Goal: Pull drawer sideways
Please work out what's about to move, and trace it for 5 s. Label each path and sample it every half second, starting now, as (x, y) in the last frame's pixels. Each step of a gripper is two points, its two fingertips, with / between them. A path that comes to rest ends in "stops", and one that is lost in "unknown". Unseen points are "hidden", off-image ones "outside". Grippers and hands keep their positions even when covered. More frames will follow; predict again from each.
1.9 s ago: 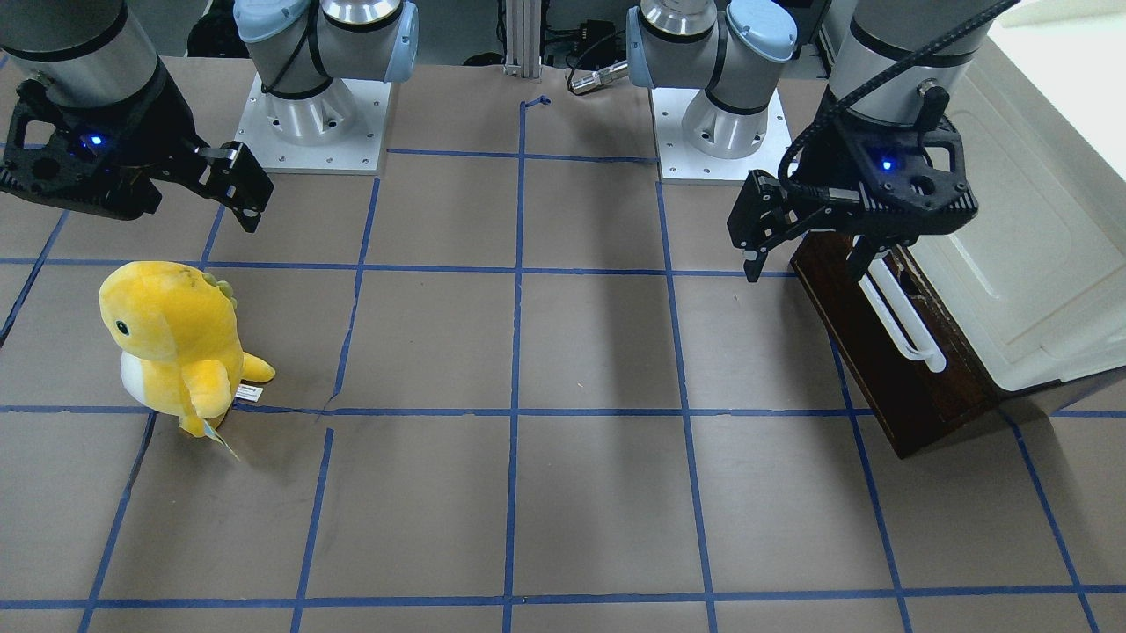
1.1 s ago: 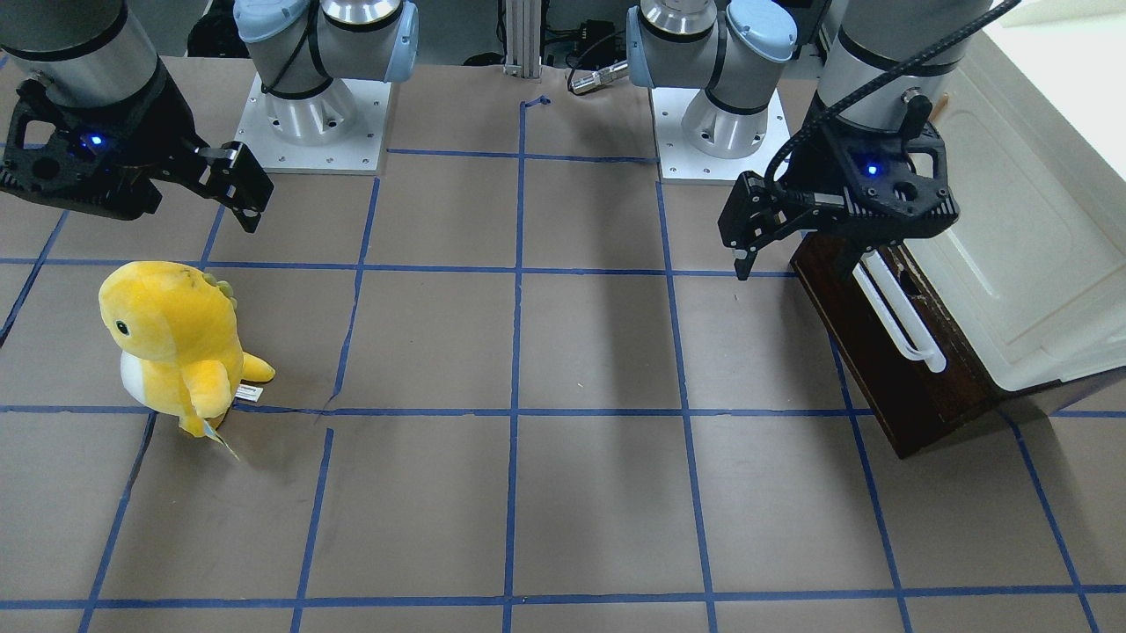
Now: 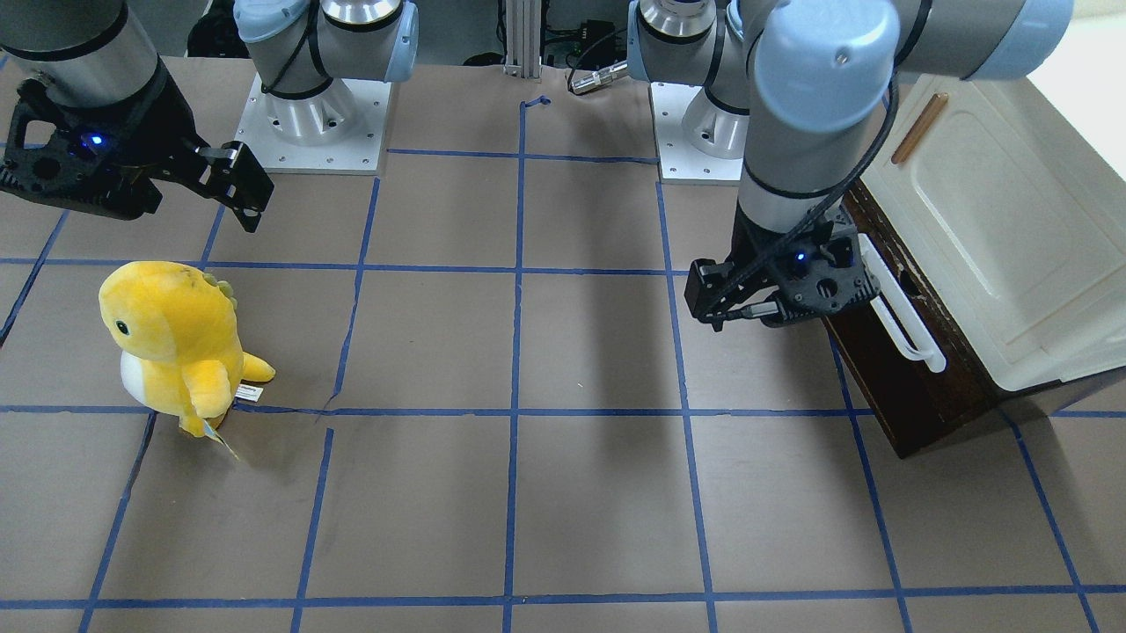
robot's left gripper: (800, 301)/(720, 323) (818, 320)/(748, 346) (846, 312)/(787, 330) (885, 309)/(828, 324) (901, 310)/(850, 325) (911, 315)/(867, 333) (917, 320)/(880, 337) (908, 325)/(895, 332) (906, 325)/(895, 330) (901, 328)/(890, 333) (896, 329)/(885, 335)

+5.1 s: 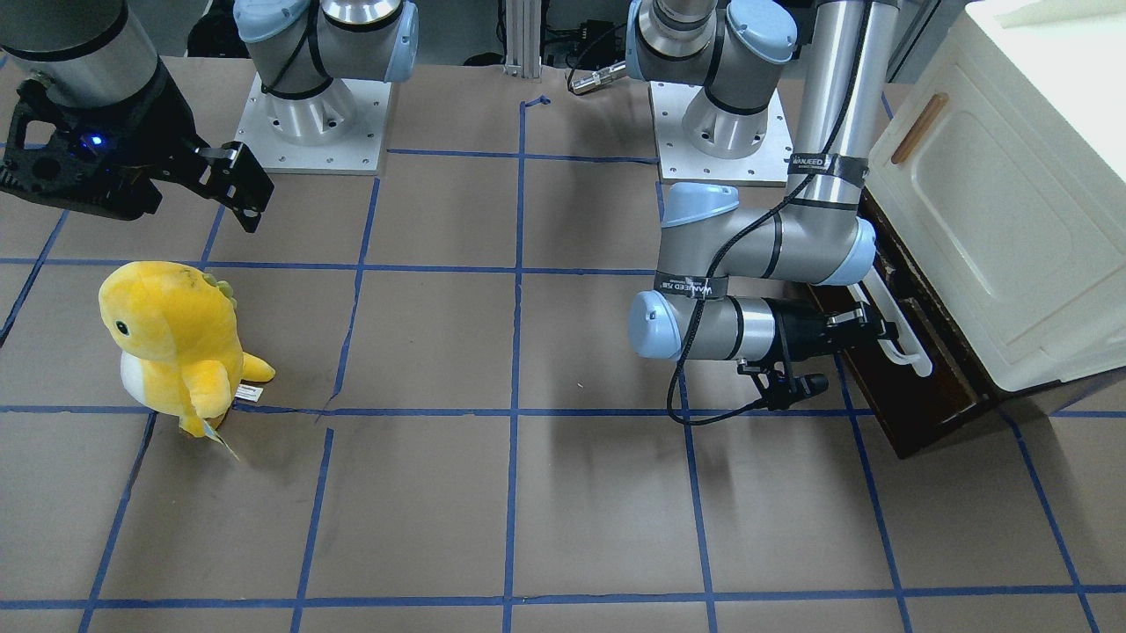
dark wooden drawer with white handle: (969, 297) (958, 299) (947, 301) (937, 303) (931, 304) (928, 305) (923, 306) (921, 307) stops
robot's left gripper: (894, 330)/(883, 335) (884, 332)/(874, 337) (872, 333)/(862, 338) (861, 334)/(851, 339) (856, 335)/(846, 340) (850, 335)/(840, 340) (849, 337)/(839, 342) (854, 344)/(844, 350) (848, 343)/(838, 348) (844, 344)/(834, 349) (843, 351)/(833, 356)

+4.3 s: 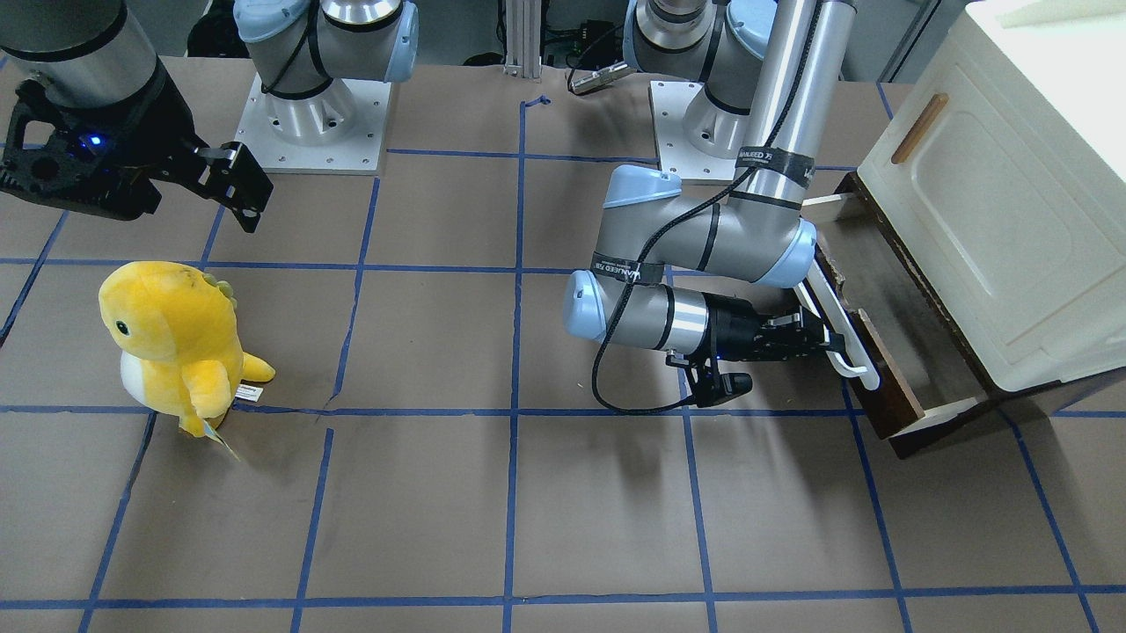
dark wooden drawer with white handle: (918, 309) (915, 311) (911, 312) (909, 313) (908, 315) (904, 315) (896, 315) (890, 315) stops
robot's left gripper: (844, 343)/(834, 348) (844, 349)/(834, 354) (838, 351)/(828, 355) (832, 349)/(823, 353) (832, 351)/(822, 355) (831, 349)/(822, 353) (842, 338)/(815, 352) (853, 308)/(792, 337) (858, 288)/(785, 320) (832, 257)/(750, 280) (812, 228)/(727, 239)

